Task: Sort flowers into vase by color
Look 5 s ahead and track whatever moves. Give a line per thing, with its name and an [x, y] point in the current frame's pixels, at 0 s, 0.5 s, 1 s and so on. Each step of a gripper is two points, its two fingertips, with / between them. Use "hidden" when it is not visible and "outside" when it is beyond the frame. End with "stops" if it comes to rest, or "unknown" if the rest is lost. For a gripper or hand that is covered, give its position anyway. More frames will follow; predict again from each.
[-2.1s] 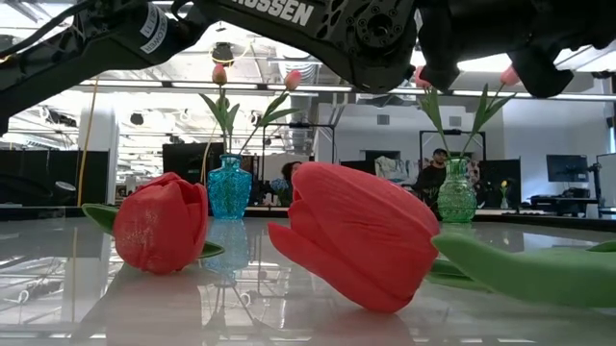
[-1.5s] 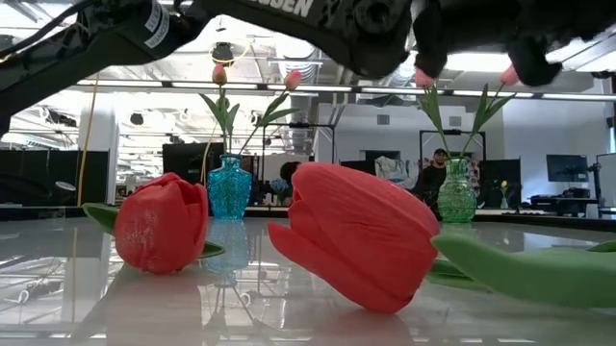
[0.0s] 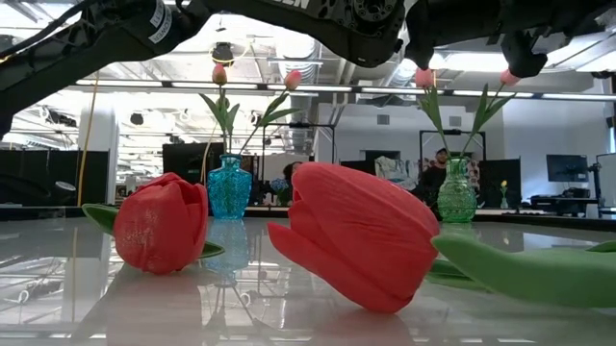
robot's left gripper: outside outside [560, 10]/outside [543, 23]/outside [546, 17]/outside [547, 16]/outside [547, 16]/outside [547, 15]/outside [543, 21]/outside [357, 72]/[355, 49] [228, 108]/[210, 92]

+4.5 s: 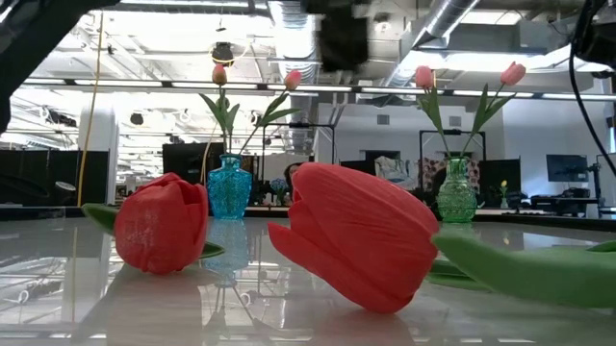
robot's left gripper: [357, 72]/[355, 49] [228, 108]/[210, 92] [155, 184]/[126, 180] [137, 238]/[104, 239] [121, 239]/[120, 240] [267, 106]/[267, 106] outside outside outside outside outside

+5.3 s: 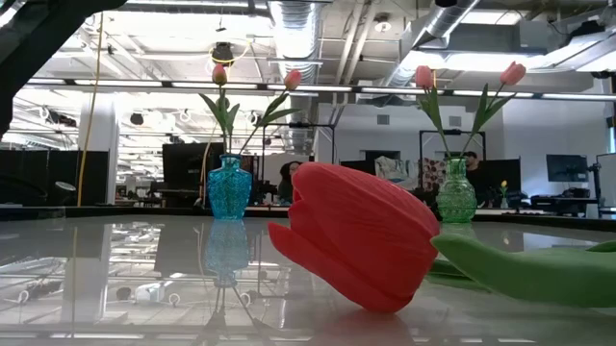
robot's left gripper: outside outside outside outside outside outside [523, 1]/outside outside stops

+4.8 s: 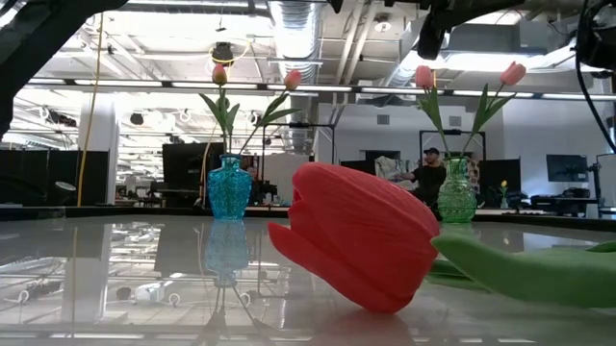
robot's left gripper: outside outside outside outside [525, 2]/outside [524, 5]/outside [523, 5]/outside [519, 16]/outside [522, 16]/outside [552, 3]/outside outside

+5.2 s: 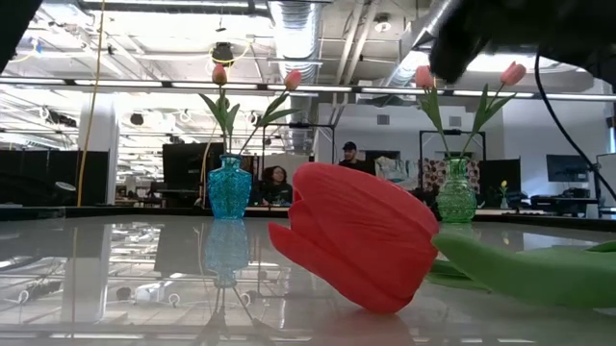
red tulip: [420, 248] [420, 248] [420, 248] [425, 247] [460, 127] [438, 25] [412, 13] [415, 18] [421, 23] [430, 25] [442, 22]
robot's left gripper: outside outside outside outside outside outside outside [426, 15]/[426, 15] [437, 19]/[437, 19] [451, 24]/[451, 24] [457, 24]/[458, 24]
robot's right gripper: outside outside outside outside outside outside outside outside [603, 7]/[577, 19] [574, 10]/[543, 19] [510, 52]/[491, 47]

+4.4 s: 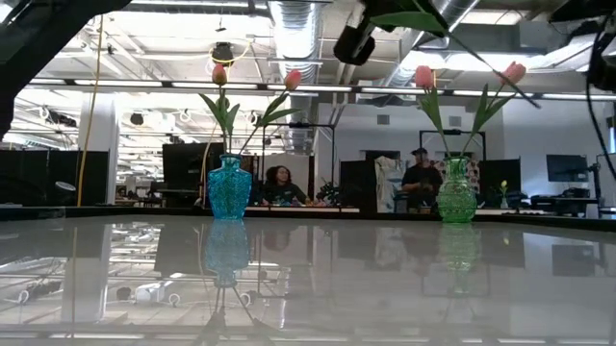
red tulip: [427, 26] [440, 23] [445, 21] [445, 20] [467, 22] hidden hidden hidden hidden hidden hidden
robot's left gripper: [443, 30]/[443, 30] [456, 25]/[456, 25] [458, 23]/[459, 22] [459, 22]/[459, 22] [451, 34]/[468, 12] outside outside outside outside outside outside
robot's right gripper: [584, 8]/[550, 19] [521, 45]/[500, 42] [491, 52]/[478, 46] [487, 51]/[484, 50] [492, 49]/[492, 49] [519, 27]/[519, 27] outside outside outside outside outside

